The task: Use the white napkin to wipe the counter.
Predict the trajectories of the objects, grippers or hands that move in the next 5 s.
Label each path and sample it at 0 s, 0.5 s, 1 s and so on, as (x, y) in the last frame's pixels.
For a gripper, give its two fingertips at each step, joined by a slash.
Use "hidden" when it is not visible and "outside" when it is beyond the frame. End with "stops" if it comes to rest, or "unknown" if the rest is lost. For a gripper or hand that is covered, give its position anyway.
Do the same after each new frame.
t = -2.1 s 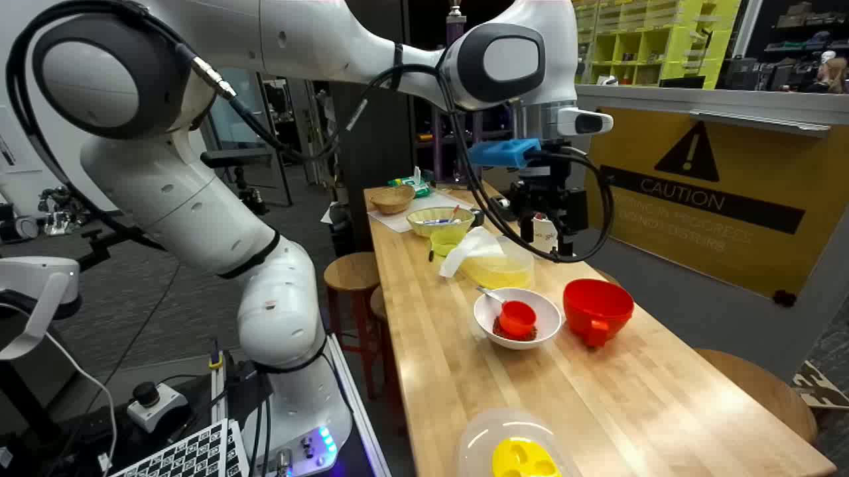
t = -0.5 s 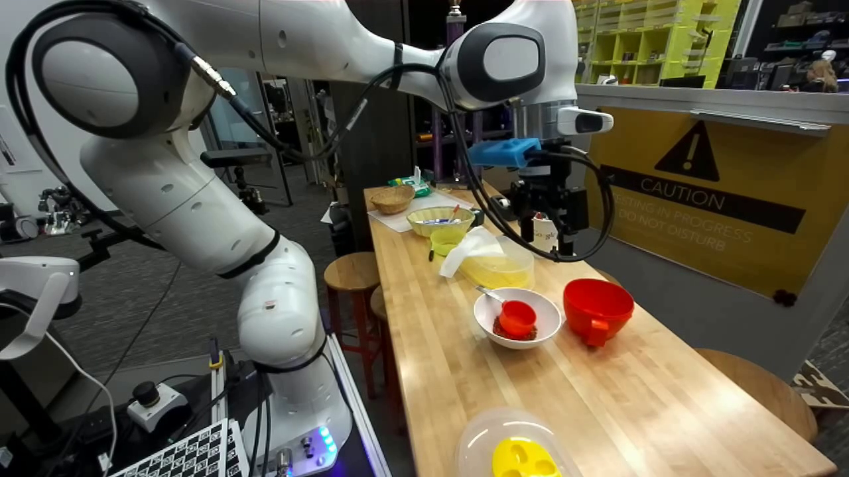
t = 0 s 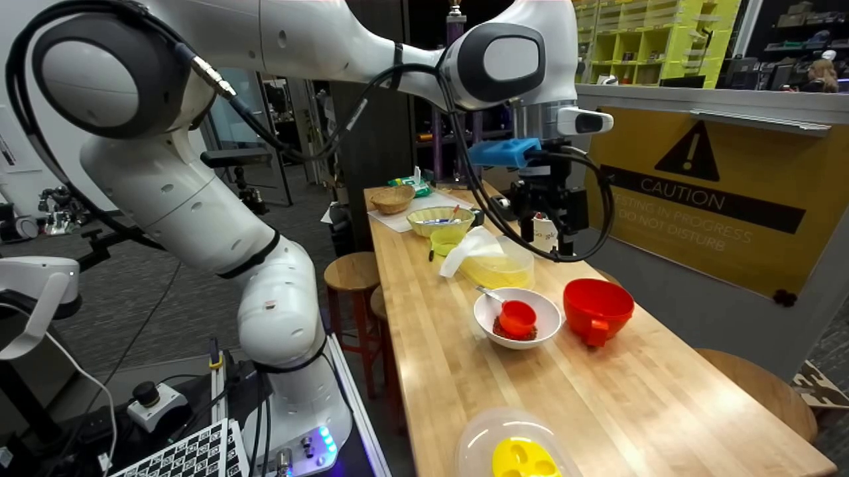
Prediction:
gripper: (566, 257)/(530, 243) (565, 256)/(529, 243) (566, 260)/(525, 247) (568, 261)/(525, 249) (564, 259)/(514, 251) (548, 252)/(501, 247) (487, 231)/(452, 224) (413, 211)/(391, 203) (415, 215)/(402, 205) (411, 214)/(402, 206) (404, 230)/(398, 221)

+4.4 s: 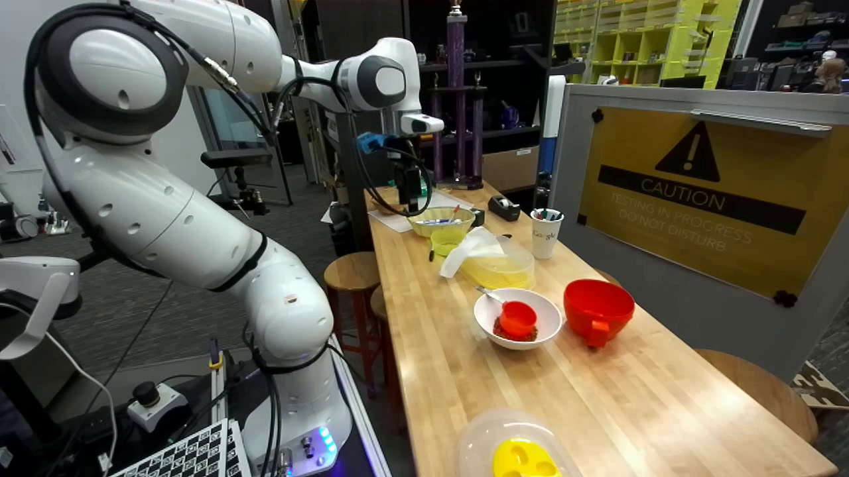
gripper: (414, 213)/(405, 204) (403, 226)/(396, 218) (417, 234)/(412, 225) (435, 224)/(429, 217) (453, 223)/(447, 217) (467, 228)/(462, 221) (466, 222)/(460, 216) (464, 215)/(457, 209) stops

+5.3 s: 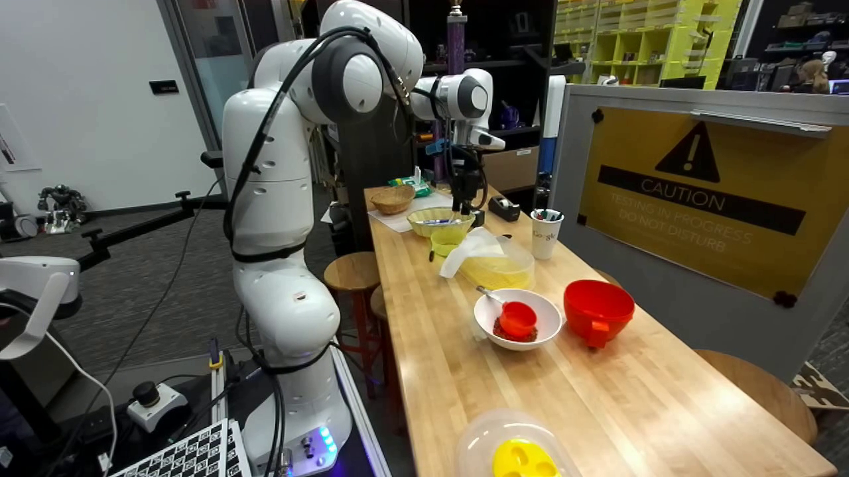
white napkin: (472, 248) (472, 248) (472, 248) (472, 249) (472, 249) (471, 248) (468, 246) (464, 250) (462, 261) (457, 271) (446, 280)
gripper: (465, 214)/(456, 211) (467, 217)/(457, 212) (472, 232)/(461, 224) (483, 242)/(472, 233) (485, 244)/(478, 238) (482, 242)/(481, 242) (481, 240)/(481, 240) (480, 240)/(480, 239) (481, 255)/(481, 255) (473, 274)/(473, 273) (458, 285)/(458, 285)

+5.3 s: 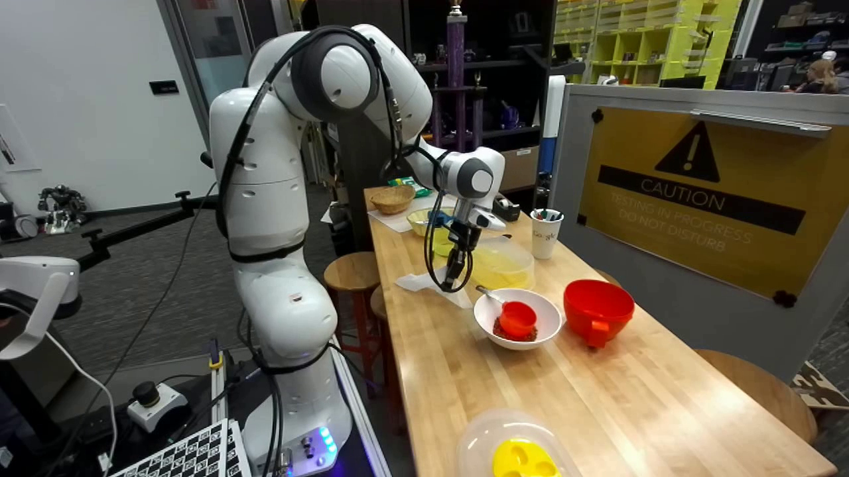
white napkin: (436, 285) (428, 281) (422, 277) (415, 273) (411, 270) (432, 276) (444, 281) (432, 279) (418, 275) (405, 273) (419, 275)
gripper: (446, 290)/(446, 289) (439, 288)/(439, 288) (433, 282)/(433, 282) (419, 274)/(419, 274) (424, 274)/(424, 274) (444, 282)/(444, 281) (458, 293)/(458, 293) (454, 292)/(454, 291) (427, 281)/(427, 281) (418, 277)/(418, 277) (434, 282)/(434, 282)

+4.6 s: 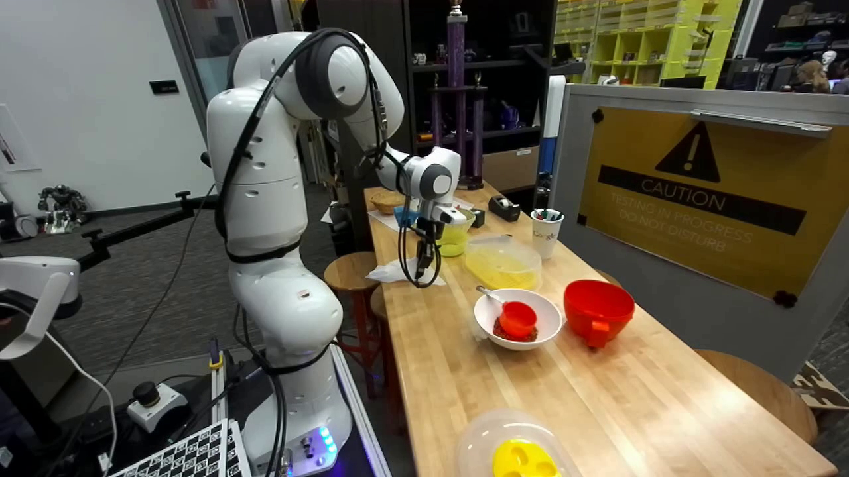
white napkin: (405, 273) (423, 276) (444, 281) (431, 277) (407, 273) (413, 273) (432, 277) stops
gripper: (419, 277)/(419, 277) (440, 284)/(440, 284) (457, 292)/(457, 291) (443, 285)/(443, 285) (420, 277)/(420, 277) (427, 279)/(427, 279) (447, 285)/(447, 285) (452, 285)/(452, 285) (453, 284)/(453, 282) (454, 283)/(454, 274) (456, 273)/(455, 260)

